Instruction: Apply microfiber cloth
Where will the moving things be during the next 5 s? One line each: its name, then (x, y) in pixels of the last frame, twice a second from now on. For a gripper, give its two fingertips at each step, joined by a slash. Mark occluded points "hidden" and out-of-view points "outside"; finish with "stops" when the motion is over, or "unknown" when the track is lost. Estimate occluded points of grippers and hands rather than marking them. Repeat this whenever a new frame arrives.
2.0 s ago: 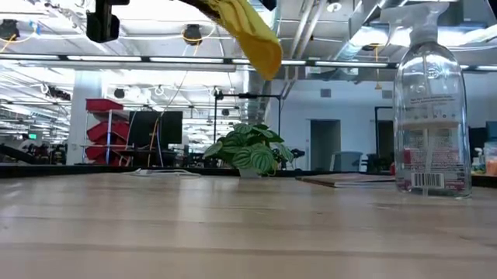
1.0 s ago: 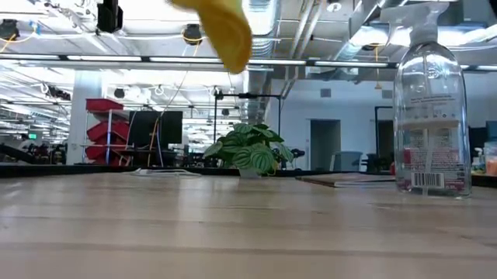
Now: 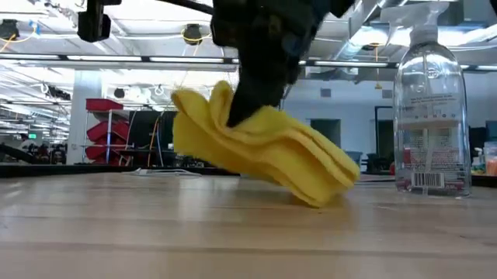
yellow microfiber cloth: (262, 146) (257, 174) (255, 186) stops
black smartphone: (185, 2) (189, 2) hidden hidden hidden hidden hidden hidden hidden (227, 1) (227, 1)
right gripper: (228, 128)/(236, 130) (217, 75)/(222, 107) outside outside outside outside outside outside outside outside outside

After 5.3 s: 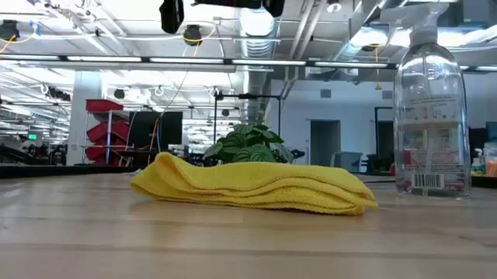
yellow microfiber cloth: (255, 186) (255, 186) (255, 186) (253, 124) (251, 61) (246, 13) (225, 20) (225, 23) (254, 11) (245, 9) (230, 20)
black smartphone: (227, 2) (180, 22) (137, 29) (157, 19) (177, 9) (190, 1) (175, 1) hidden hidden (186, 2) (173, 6)

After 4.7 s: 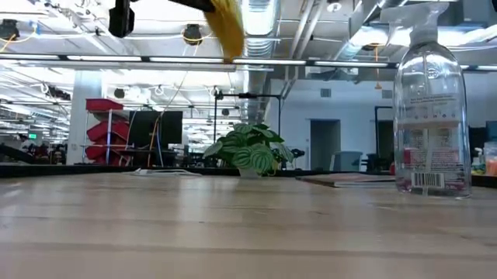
yellow microfiber cloth: (227, 14) (233, 25) (208, 22) (247, 53) (268, 22) (269, 26) (269, 30) (270, 35) (242, 31) (228, 24) (231, 16)
black smartphone: (186, 2) (165, 9) (167, 8) (180, 2) (159, 6) (160, 5) (161, 3) (162, 2) (157, 2) (159, 2) (172, 11)
right gripper: outside outside outside (199, 33)/(207, 36) outside outside outside (210, 10)/(217, 12) outside outside outside

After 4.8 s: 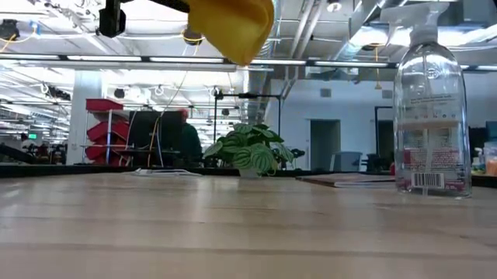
yellow microfiber cloth: (231, 16) hidden hidden hidden hidden hidden (357, 3) (275, 16) (242, 26) (271, 55) (310, 89)
black smartphone: (167, 2) (180, 25) (193, 49) (200, 86) (179, 149) (165, 165) (184, 131) (197, 27) (195, 2) (191, 1) (188, 1)
left gripper: outside outside outside (231, 76)/(223, 84) (210, 136)/(203, 138) (197, 156)/(191, 149) (210, 119)/(203, 120) (212, 23)/(207, 28) outside outside outside

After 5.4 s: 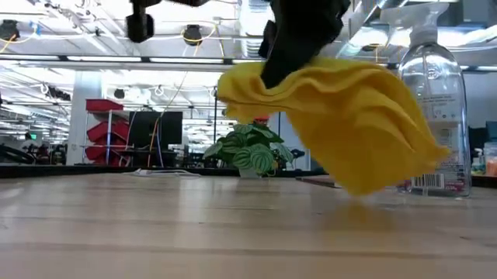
yellow microfiber cloth: (342, 116) (395, 88) (448, 59) (481, 90) (489, 146) (476, 177) (464, 194) stops
black smartphone: (185, 1) (180, 69) (174, 137) (182, 165) (190, 163) (184, 168) (177, 184) stops
clear spray bottle: (430, 105) (430, 105) (430, 105) (430, 105) (430, 105) (430, 105) (430, 105) (430, 105) (430, 105) (430, 105) (398, 110)
left gripper: outside outside (199, 151)/(193, 150) (206, 150)/(189, 159) (202, 127)/(183, 150) (176, 93)/(165, 121) (153, 71)/(139, 90) (134, 16)/(120, 22) outside outside (153, 9)/(154, 16)
right gripper: (262, 84)/(269, 89) (333, 63)/(339, 69) (403, 43)/(408, 48) (432, 34)/(445, 43) (423, 47)/(451, 64) (388, 72)/(435, 110) (360, 77)/(418, 136) outside outside (460, 31)/(457, 53) (409, 27)/(395, 59)

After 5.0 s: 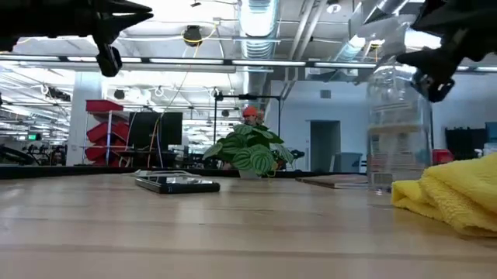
clear spray bottle: (398, 110) (381, 113) (371, 117) stops
thin reddish notebook: (349, 181) (346, 181) (341, 180) stops
left gripper: (153, 9)/(154, 16) (130, 9)/(132, 15) (114, 19)/(117, 25) (109, 44)/(111, 49) (95, 99)/(92, 102) (79, 128)/(75, 131) (79, 129)/(75, 132) (79, 127)/(76, 131) (86, 118)/(83, 122) (110, 76)/(107, 80) (114, 19)/(113, 25)
right gripper: (409, 27)/(395, 59) (381, 46)/(373, 66) (363, 49)/(359, 62) (367, 50)/(362, 63) (380, 50)/(374, 64) (384, 64)/(379, 73) (388, 71)/(384, 79) (393, 71)/(390, 77) stops

